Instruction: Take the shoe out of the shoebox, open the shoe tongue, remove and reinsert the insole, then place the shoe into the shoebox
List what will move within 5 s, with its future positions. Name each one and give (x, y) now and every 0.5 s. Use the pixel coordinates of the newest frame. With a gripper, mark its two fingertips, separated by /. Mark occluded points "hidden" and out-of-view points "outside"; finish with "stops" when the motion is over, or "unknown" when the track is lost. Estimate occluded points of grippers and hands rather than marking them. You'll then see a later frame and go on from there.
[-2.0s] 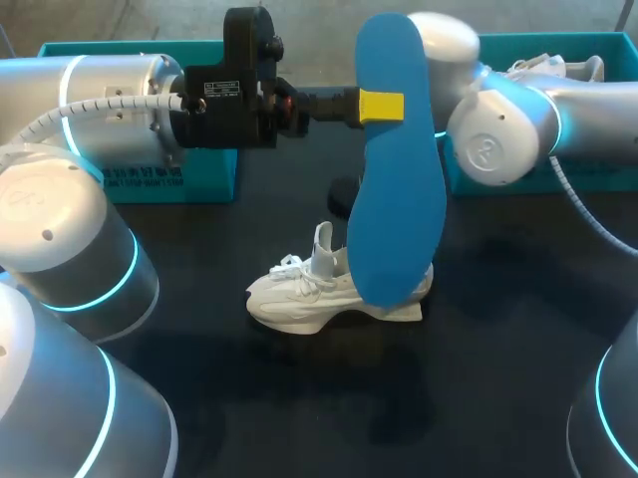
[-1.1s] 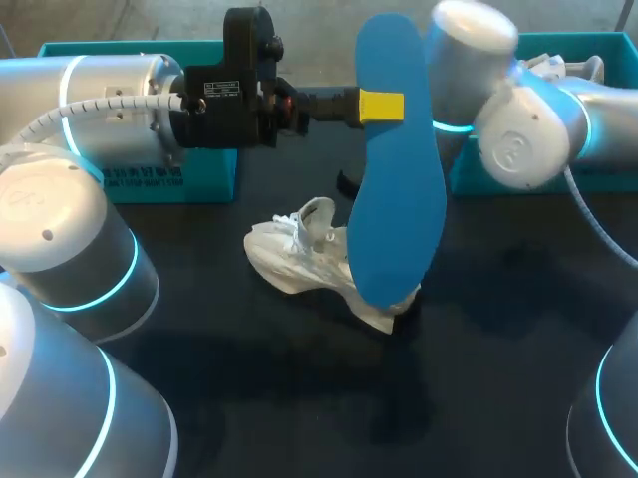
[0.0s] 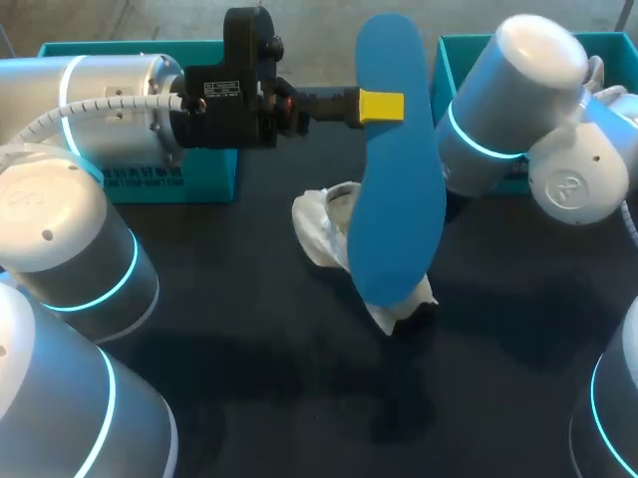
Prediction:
white sneaker: (364, 254) (371, 236) (361, 240) (352, 252) (356, 263) (361, 270) stops
robot's right gripper: (393, 255)/(395, 255) (391, 253)/(393, 253) (379, 256)/(381, 256) (369, 270)/(371, 270) (375, 273)/(377, 273) (376, 278)/(383, 278) (347, 250)/(387, 256) (355, 234)/(395, 248) (366, 179)/(395, 207) (395, 147)/(413, 183) (400, 129)/(413, 168)

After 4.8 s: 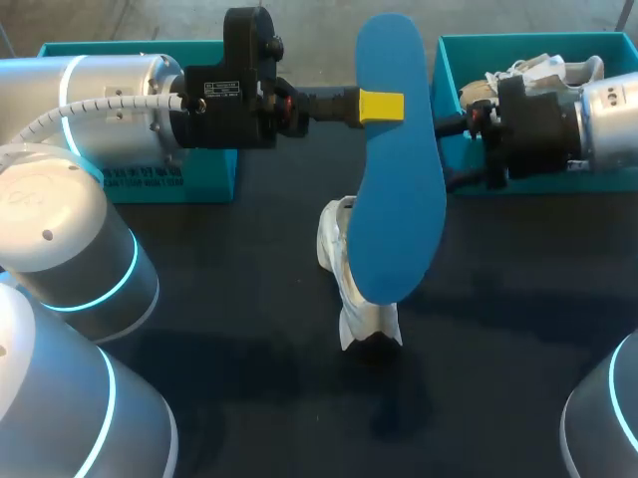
blue and black insole: (397, 163) (397, 163) (397, 163) (394, 156) (345, 130) (324, 118) (328, 127) (325, 140) (333, 150) (347, 159) (365, 164)
robot's left gripper: (404, 106)/(404, 106) (404, 106)/(404, 106) (404, 106)/(404, 106) (402, 109)/(402, 109) (353, 108)/(352, 111) (329, 109)/(329, 113) (330, 117)/(330, 121) (320, 148)/(319, 151) (334, 147)/(333, 150) (342, 165)/(342, 167) (373, 184)/(372, 186)
robot's right gripper: (398, 144)/(416, 180) (412, 121)/(416, 161) (415, 110)/(413, 154) (414, 111)/(412, 155) (414, 111)/(412, 155) (415, 111)/(412, 155) (415, 111)/(412, 155) (415, 111)/(412, 155) (415, 111)/(412, 155) (414, 111)/(412, 155) (394, 118)/(390, 162)

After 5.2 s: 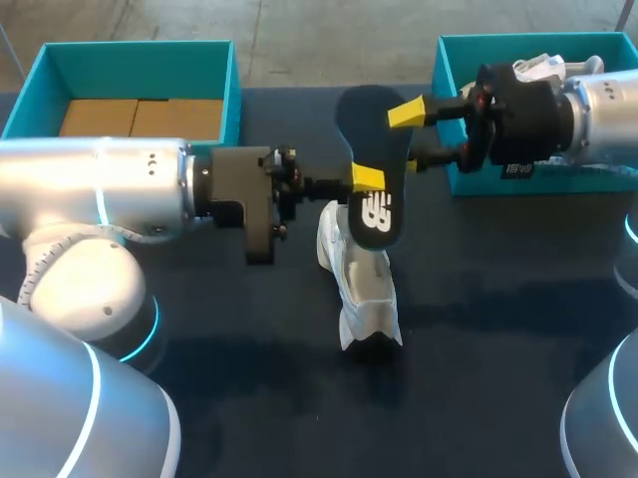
blue and black insole: (375, 164) (384, 152) (389, 159) (391, 171) (385, 182) (376, 192) (370, 193) (368, 197) stops
robot's left gripper: (383, 182)/(382, 184) (396, 182)/(395, 184) (397, 178)/(387, 198) (382, 160)/(350, 200) (374, 149)/(325, 184) (379, 133)/(321, 170) (391, 123)/(326, 157) (393, 127)/(325, 156) (399, 117)/(329, 142) (395, 100)/(322, 119) (396, 101)/(322, 120)
robot's right gripper: (389, 122)/(386, 155) (389, 140)/(389, 142) (392, 147)/(391, 149) (395, 158)/(395, 159) (388, 166)/(388, 168) (379, 177)/(380, 179) (374, 179)/(374, 181) (371, 181)/(372, 183) stops

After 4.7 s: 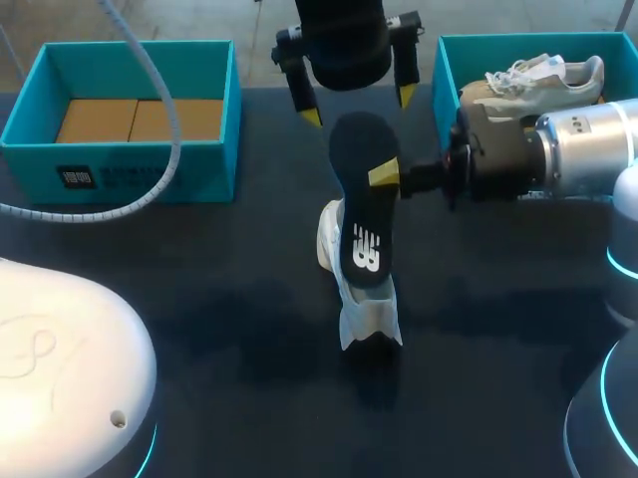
blue and black insole: (365, 198) (364, 198) (364, 198) (366, 195) (369, 192) (374, 187) (381, 180) (383, 175) (378, 172) (372, 168) (368, 168)
robot's left gripper: (397, 101)/(323, 120) (395, 102)/(321, 121) (399, 95)/(326, 117) (391, 77)/(320, 109) (360, 70)/(301, 111) (348, 69)/(303, 120) (330, 86)/(298, 140) (331, 96)/(311, 150) (347, 103)/(336, 160) (362, 104)/(357, 148) (379, 114)/(376, 140)
robot's right gripper: (369, 182)/(369, 184) (369, 182)/(369, 183) (368, 183)/(368, 185) (370, 179)/(370, 181) (374, 175)/(374, 177) (377, 171)/(378, 173) (389, 167)/(389, 169) (392, 154)/(392, 156) (389, 150)/(389, 152) (376, 150)/(376, 152) (369, 150)/(369, 152)

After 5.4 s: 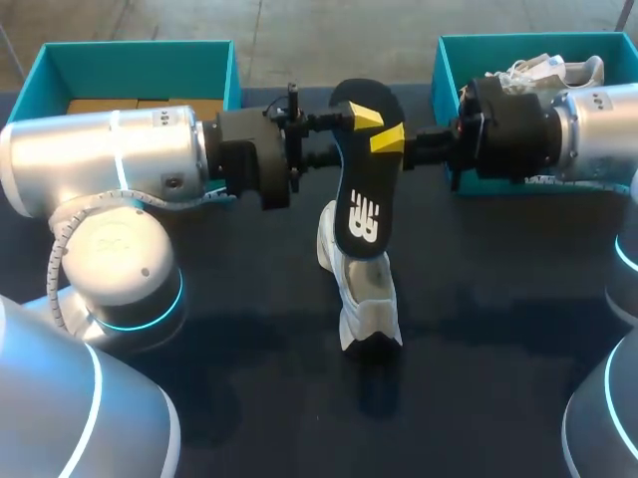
blue and black insole: (366, 167) (366, 170) (363, 171) (348, 180) (340, 187) (332, 194) (331, 202) (329, 202) (327, 202) (325, 205) (323, 215)
robot's left gripper: (381, 121)/(379, 142) (379, 134)/(379, 138) (377, 137)/(377, 141) (365, 152)/(365, 156) (354, 156)/(353, 160) (355, 170)/(355, 174) (354, 180)/(354, 185) (355, 180)/(355, 184) (357, 185)/(357, 189) (358, 197)/(358, 202) (346, 216)/(346, 220)
robot's right gripper: (370, 148)/(370, 150) (371, 149)/(371, 151) (372, 148)/(374, 169) (406, 156)/(421, 185) (416, 161)/(435, 182) (420, 168)/(441, 175) (426, 196)/(451, 170) (427, 194)/(451, 166) (438, 229)/(454, 179) (449, 240)/(463, 188) (461, 265)/(460, 209)

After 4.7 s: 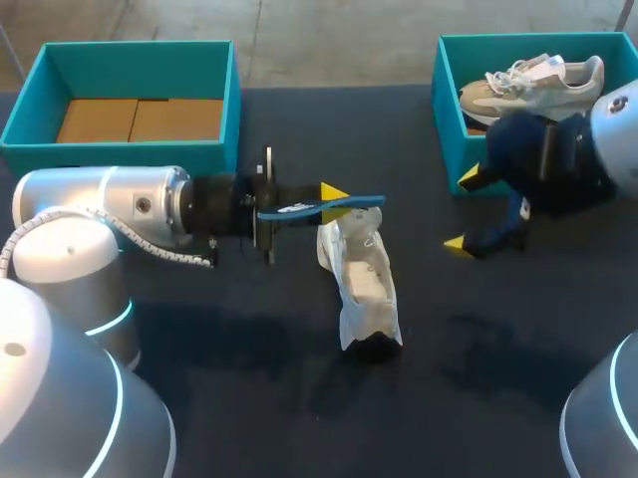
blue and black insole: (323, 208) (323, 220) (325, 224) (326, 228) (328, 236) (329, 242) (332, 249) (338, 258) (344, 257) (348, 261) (353, 266)
robot's left gripper: (352, 202)/(352, 206) (348, 219)/(348, 223) (350, 230)/(350, 235) (351, 228)/(351, 233) (350, 236)/(351, 241) (354, 241)/(354, 245) (354, 246)/(355, 250) (360, 256)/(360, 260) (365, 256)/(366, 260) (369, 261)/(370, 265) (368, 266)/(369, 270)
robot's right gripper: (452, 247)/(464, 192) (455, 265)/(450, 210) (431, 273)/(423, 222) (433, 266)/(428, 215) (427, 272)/(422, 220) (408, 283)/(401, 233) (404, 281)/(397, 231) (404, 281)/(398, 231) (415, 285)/(409, 234) (421, 285)/(415, 234) (421, 286)/(415, 235)

